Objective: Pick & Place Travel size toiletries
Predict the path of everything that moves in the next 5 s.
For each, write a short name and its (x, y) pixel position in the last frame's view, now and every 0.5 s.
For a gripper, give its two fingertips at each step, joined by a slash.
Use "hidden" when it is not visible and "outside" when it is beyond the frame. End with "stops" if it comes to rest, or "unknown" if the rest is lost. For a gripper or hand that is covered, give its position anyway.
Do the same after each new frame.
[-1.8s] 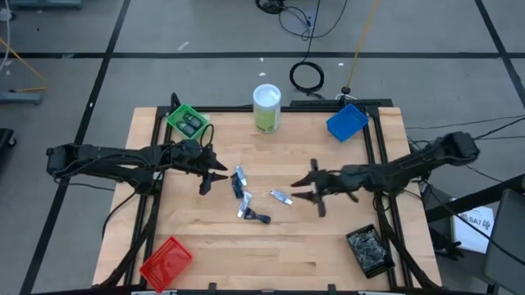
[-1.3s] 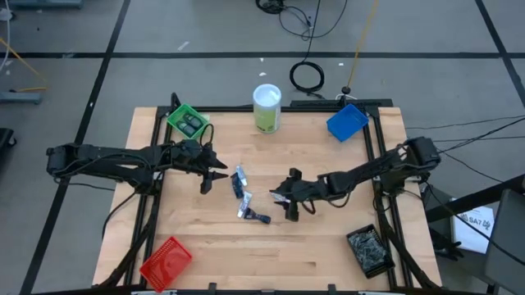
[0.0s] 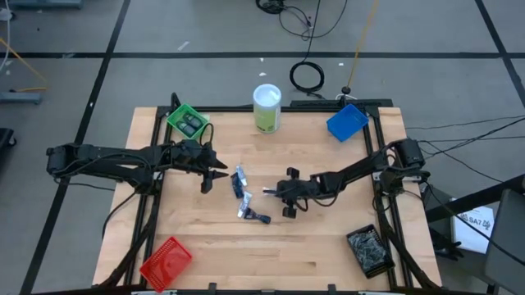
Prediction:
white toothpaste tube: (274, 192) (264, 190) (259, 188) (258, 190) (258, 190) (258, 189) (251, 187) (235, 189) (219, 192) (216, 191) (212, 194)
robot's left gripper: (228, 168)/(229, 174) (238, 167)/(238, 174) (245, 175)/(244, 191) (257, 178)/(255, 195) (258, 182)/(256, 196) (258, 189)/(257, 191) (254, 185)/(254, 185) (233, 184)/(233, 184) (219, 190)/(219, 190) stops
robot's right gripper: (275, 194)/(275, 192) (261, 192)/(261, 190) (257, 189)/(257, 187) (257, 192)/(257, 190) (257, 192)/(257, 190) (257, 192)/(257, 190) (259, 197)/(256, 187) (274, 187)/(273, 176) (303, 172)/(304, 163) (319, 172)/(319, 163) (326, 173)/(325, 165)

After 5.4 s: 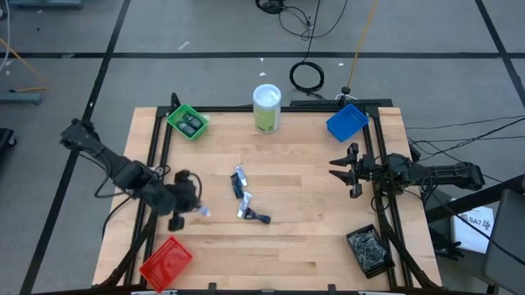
white toothpaste tube: (200, 207) (179, 239) (167, 260) stops
robot's left gripper: (203, 206)/(203, 206) (178, 243)/(178, 243) (164, 263)/(164, 263) (154, 262)/(158, 265) (154, 261)/(159, 266) (196, 223)/(199, 229) (237, 168)/(240, 175) (236, 158)/(243, 163) (233, 164)/(243, 172) (234, 167)/(242, 173) (238, 170)/(240, 173)

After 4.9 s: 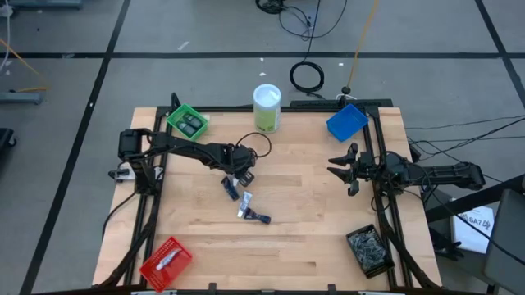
white toothpaste tube: (236, 177) hidden hidden hidden hidden hidden hidden hidden (173, 273) stops
dark blue tube: (231, 188) (227, 192) (224, 195) stops
robot's left gripper: (236, 169)/(240, 173) (241, 167)/(241, 167) (233, 176)/(233, 176) (206, 216)/(206, 216) (179, 251)/(179, 251) (175, 262)/(175, 263) (172, 264)/(172, 265) (170, 257)/(171, 260) (176, 247)/(180, 258) (219, 201)/(222, 209) (240, 200)/(242, 205)

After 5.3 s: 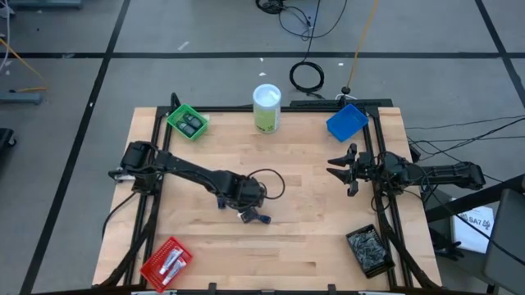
white toothpaste tube: (244, 205) hidden hidden hidden hidden hidden hidden hidden (169, 256) (171, 259) (172, 260)
robot's left gripper: (243, 198)/(246, 202) (245, 204)/(248, 209) (238, 194)/(246, 203) (237, 195)/(243, 202) (238, 195)/(242, 200) (242, 197)/(242, 197) (234, 197)/(234, 197) (192, 225)/(192, 225) (157, 266)/(157, 266) (160, 258)/(160, 258) (158, 259)/(159, 259)

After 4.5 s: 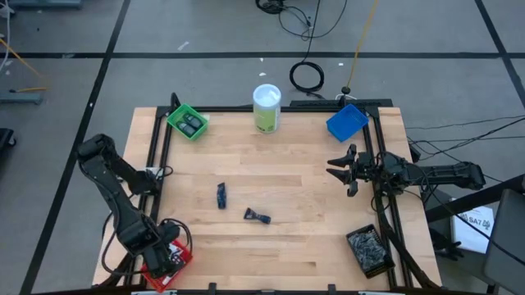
dark blue tube: (221, 196) (221, 196) (221, 196) (221, 196) (221, 196) hidden hidden hidden hidden (273, 177) (276, 174)
robot's left gripper: (160, 258)/(160, 258) (158, 259)/(159, 259) (163, 252)/(168, 256) (202, 212)/(205, 216) (209, 188)/(221, 195) (212, 191)/(225, 197) (218, 196)/(229, 203) (222, 195)/(227, 200) (243, 191)/(245, 196) (279, 180)/(278, 186) (279, 179)/(277, 184)
robot's right gripper: (326, 171)/(326, 164) (326, 171)/(326, 164) (326, 171)/(326, 164) (326, 171)/(326, 164) (326, 171)/(326, 164) (326, 171)/(326, 164) (325, 171)/(326, 165) (325, 171)/(326, 165) (325, 170)/(325, 164) (324, 165)/(325, 159) (309, 167)/(311, 153)

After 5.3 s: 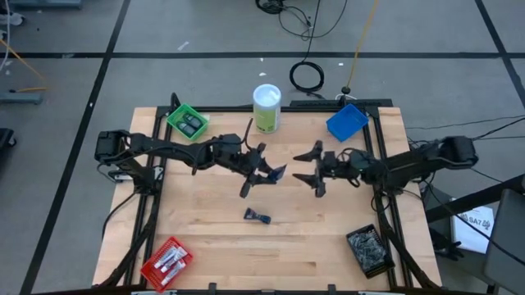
dark blue tube: (276, 174) (275, 173) (275, 173) (278, 172) (284, 167) (307, 144) (330, 125) hidden hidden hidden hidden
robot's left gripper: (279, 176)/(277, 182) (278, 175)/(277, 180) (277, 174)/(276, 180) (278, 174)/(277, 179) (277, 163)/(275, 179) (263, 158)/(265, 177) (261, 164)/(263, 181) (261, 165)/(264, 182) (261, 165)/(264, 182) (260, 166)/(263, 183) (251, 189)/(249, 208)
robot's right gripper: (294, 171)/(294, 156) (275, 177)/(274, 162) (272, 175)/(271, 167) (272, 174)/(271, 169) (277, 170)/(277, 165) (301, 142)/(303, 138) (330, 120)/(333, 117) (344, 112)/(348, 111) (343, 115)/(352, 113) (323, 112)/(331, 107) (312, 133)/(314, 126)

